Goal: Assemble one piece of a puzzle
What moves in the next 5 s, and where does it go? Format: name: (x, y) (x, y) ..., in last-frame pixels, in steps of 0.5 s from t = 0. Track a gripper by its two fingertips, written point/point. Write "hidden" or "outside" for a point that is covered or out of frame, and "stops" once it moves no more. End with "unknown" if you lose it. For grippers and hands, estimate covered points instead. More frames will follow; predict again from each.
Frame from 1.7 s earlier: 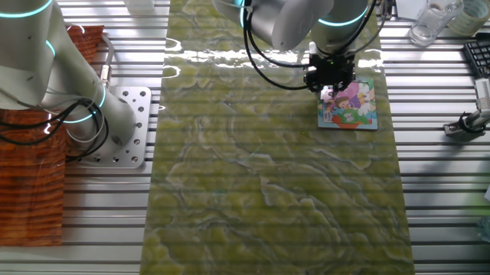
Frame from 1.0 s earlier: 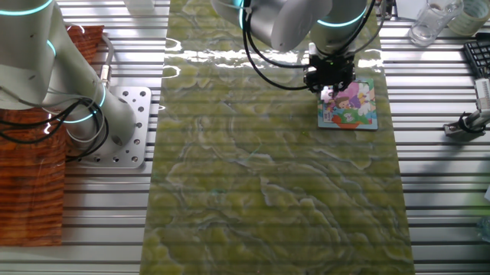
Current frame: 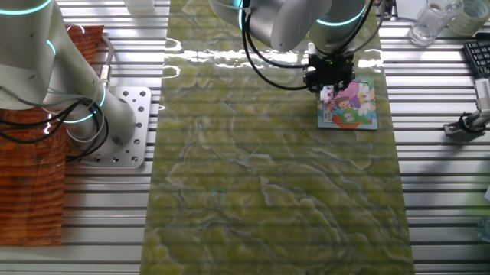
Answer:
gripper: (321, 96)/(331, 95) (319, 96)/(334, 95) (320, 95)/(333, 96) (325, 95)/(326, 95) (325, 95)/(326, 95) (325, 95)/(326, 95) (325, 95)/(326, 95) (326, 95)/(327, 95) (328, 90)/(328, 90) stops

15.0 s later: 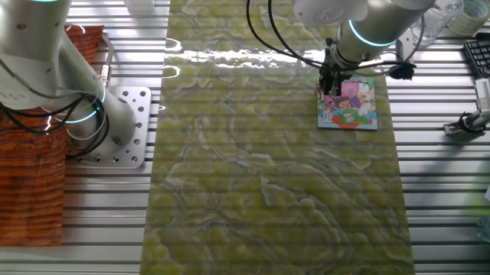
gripper: (321, 87)/(321, 87) (322, 86)/(322, 86) (319, 89)/(319, 89) (315, 92)/(315, 92) (315, 94)/(315, 94) (315, 97)/(315, 97) stops

